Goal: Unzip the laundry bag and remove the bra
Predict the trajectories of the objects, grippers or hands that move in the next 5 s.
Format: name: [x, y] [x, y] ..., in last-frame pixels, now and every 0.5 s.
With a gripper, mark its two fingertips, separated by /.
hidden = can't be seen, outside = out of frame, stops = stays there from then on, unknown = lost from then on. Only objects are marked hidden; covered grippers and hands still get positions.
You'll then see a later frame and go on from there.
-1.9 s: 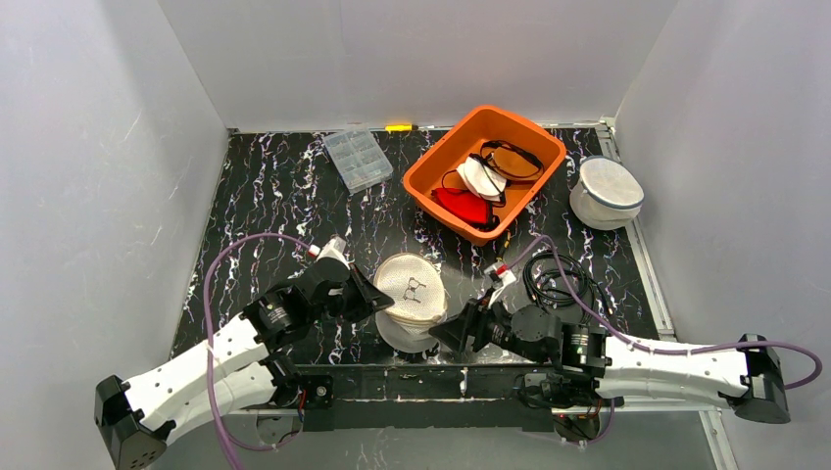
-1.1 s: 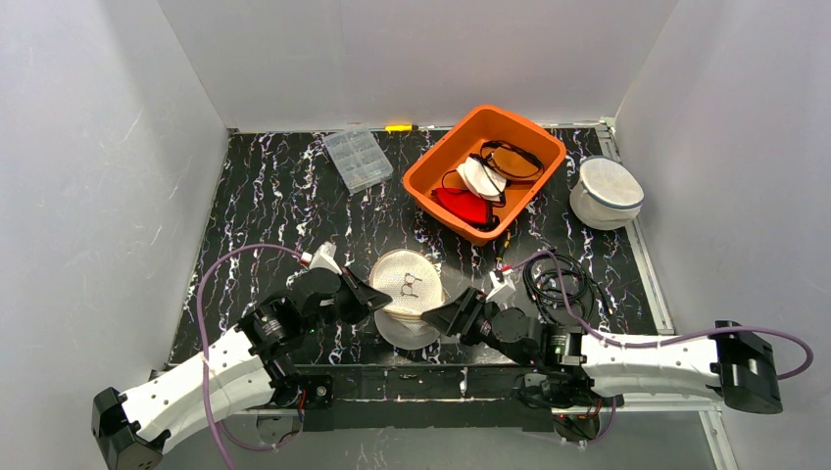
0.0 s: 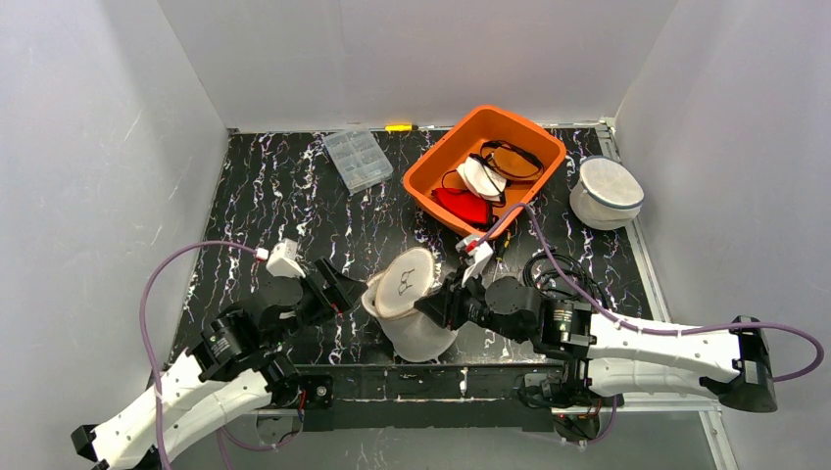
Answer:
white mesh laundry bag with round lid: [410, 306] [409, 315] [408, 323] [407, 323] [401, 320] [370, 304] [361, 298] [368, 300] [371, 299] [374, 297] [385, 288]
robot's left gripper: [338, 298]/[366, 284] [349, 306]/[382, 297] [349, 306]/[375, 298] [363, 313]/[365, 313] [358, 299]/[360, 299] [354, 270]/[356, 269] [370, 273]/[371, 273] [385, 274]/[387, 274] [387, 273]/[388, 273] [383, 274]/[385, 273] [371, 271]/[373, 270]
robot's right gripper: [416, 301]/[420, 298] [415, 320]/[418, 316] [427, 329]/[429, 324] [428, 331]/[431, 326] [427, 313]/[450, 289] [450, 288]/[478, 279] [445, 293]/[471, 287] [412, 301]/[436, 298] [402, 295]/[427, 294] [432, 293]/[432, 293] [442, 266]/[442, 266]

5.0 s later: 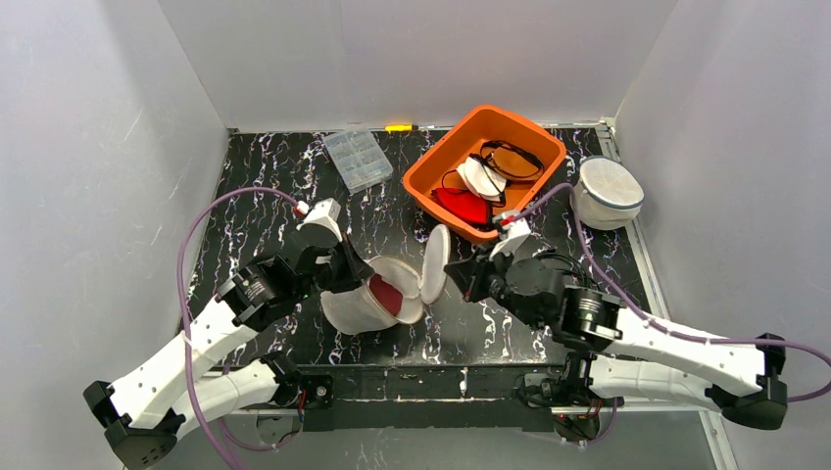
white mesh laundry bag with round lid: [386, 287] [418, 283] [420, 287] [417, 288] [413, 289] [412, 291] [413, 292] [428, 304] [438, 309] stops
dark red bra: [378, 296] [412, 285] [402, 288] [395, 291] [392, 293] [391, 294] [392, 296] [408, 305] stops
robot's left gripper: [371, 270]/[373, 270] [381, 260]/[383, 260] [374, 288]/[375, 288] [360, 293]/[362, 293] [361, 303]/[363, 302] [358, 305]/[361, 304] [358, 307]/[360, 307] [369, 307]/[372, 307] [373, 304]/[376, 304] [369, 307]/[388, 305] [372, 325]/[387, 324]
robot's right gripper: [446, 265]/[446, 265] [472, 262]/[472, 262] [482, 284]/[482, 284] [438, 294]/[467, 281] [416, 288]/[447, 276] [409, 274]/[437, 266] [426, 272]/[426, 272] [452, 295]/[452, 295] [442, 283]/[455, 277] [416, 312]/[425, 304] [410, 337]/[419, 327]

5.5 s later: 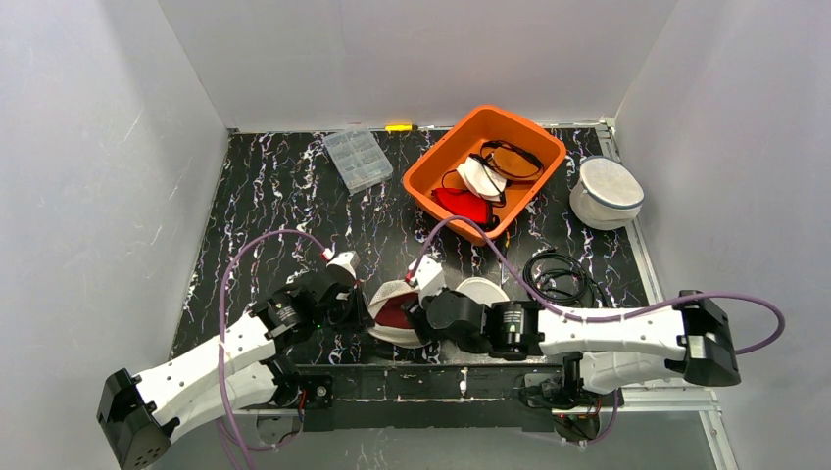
robot's right gripper: [407, 318]/[422, 304] [385, 329]/[404, 306] [373, 325]/[392, 305] [384, 315]/[384, 315] [412, 299]/[412, 299] [414, 316]/[432, 300] [400, 333]/[418, 310] [406, 321]/[414, 313] [412, 315]/[419, 308] [415, 315]/[427, 306] [405, 316]/[419, 304]

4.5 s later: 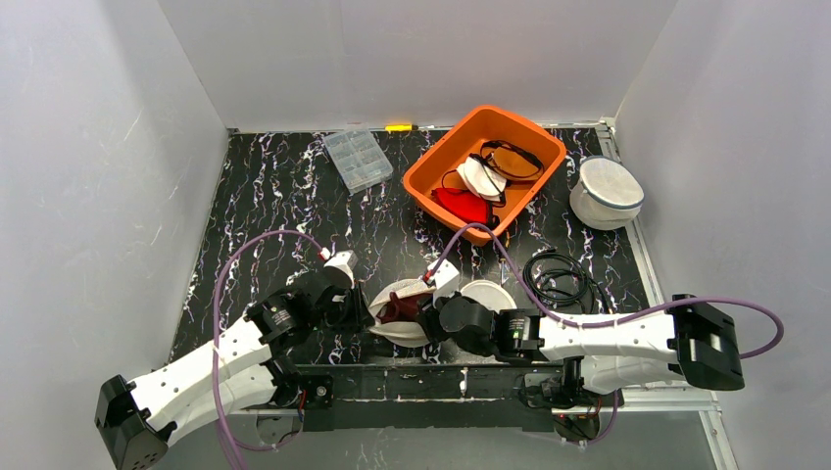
white mesh laundry bag with round lid: [440, 313] [439, 313] [436, 312] [435, 311] [434, 313] [432, 317] [430, 322] [430, 320] [428, 319] [426, 319] [416, 317]
robot's left gripper: [369, 320]/[373, 320] [370, 321]/[373, 321] [370, 321]/[372, 321] [370, 321]/[371, 321] [366, 318]/[368, 317] [367, 304]/[369, 304] [371, 291]/[372, 291] [366, 302]/[368, 302] [364, 298]/[366, 298] [361, 297]/[363, 297] [358, 297]/[360, 296]
robot's right gripper: [416, 314]/[427, 306] [406, 316]/[421, 303] [401, 317]/[406, 312] [396, 319]/[404, 306] [398, 304]/[398, 304] [412, 289]/[412, 289] [405, 286]/[405, 286] [407, 300]/[407, 300] [402, 280]/[402, 280] [413, 269]/[413, 269] [410, 272]/[410, 272]

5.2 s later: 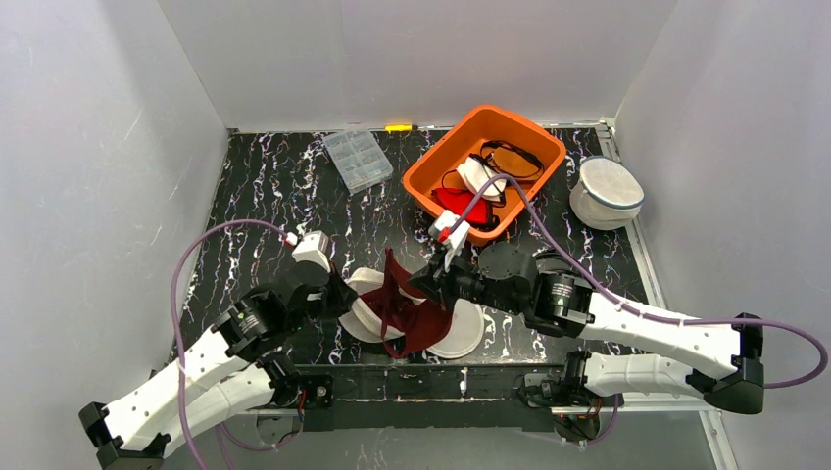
robot's left gripper: [354, 293]/[356, 293] [341, 284]/[362, 285] [374, 270]/[391, 298] [388, 287]/[395, 314] [392, 297]/[396, 314] [394, 303]/[395, 309] [394, 297]/[396, 301] [393, 289]/[395, 293] [399, 297]/[401, 301] stops
robot's right gripper: [408, 278]/[408, 278] [411, 293]/[411, 293] [408, 308]/[408, 308] [408, 314]/[408, 314] [407, 315]/[407, 315] [404, 312]/[404, 312] [409, 296]/[435, 270] [428, 283]/[458, 282] [419, 260]/[449, 269] [418, 279]/[447, 289] [414, 283]/[441, 292]

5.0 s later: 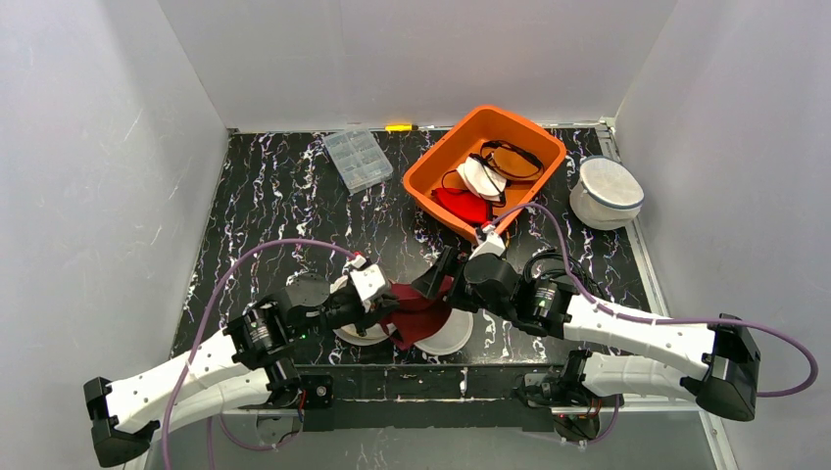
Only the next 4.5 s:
dark red bra: [418, 309] [417, 306] [412, 305] [408, 297] [410, 288] [414, 252] [436, 172] [482, 138] [482, 144] [480, 165]
robot's left gripper: [400, 299]/[401, 303] [399, 299]/[401, 303] [408, 308]/[410, 312] [412, 310]/[417, 320] [363, 269]/[395, 299] [307, 263]/[343, 272] [314, 265]/[355, 271] [320, 283]/[358, 283] [320, 292]/[357, 289] [317, 297]/[354, 293]
robot's right gripper: [414, 283]/[441, 293] [433, 290]/[458, 303] [420, 291]/[441, 303] [430, 297]/[430, 297] [433, 275]/[433, 275] [436, 235]/[436, 235] [460, 153]/[460, 153] [516, 124]/[516, 124] [496, 133]/[496, 133] [507, 164]/[508, 164]

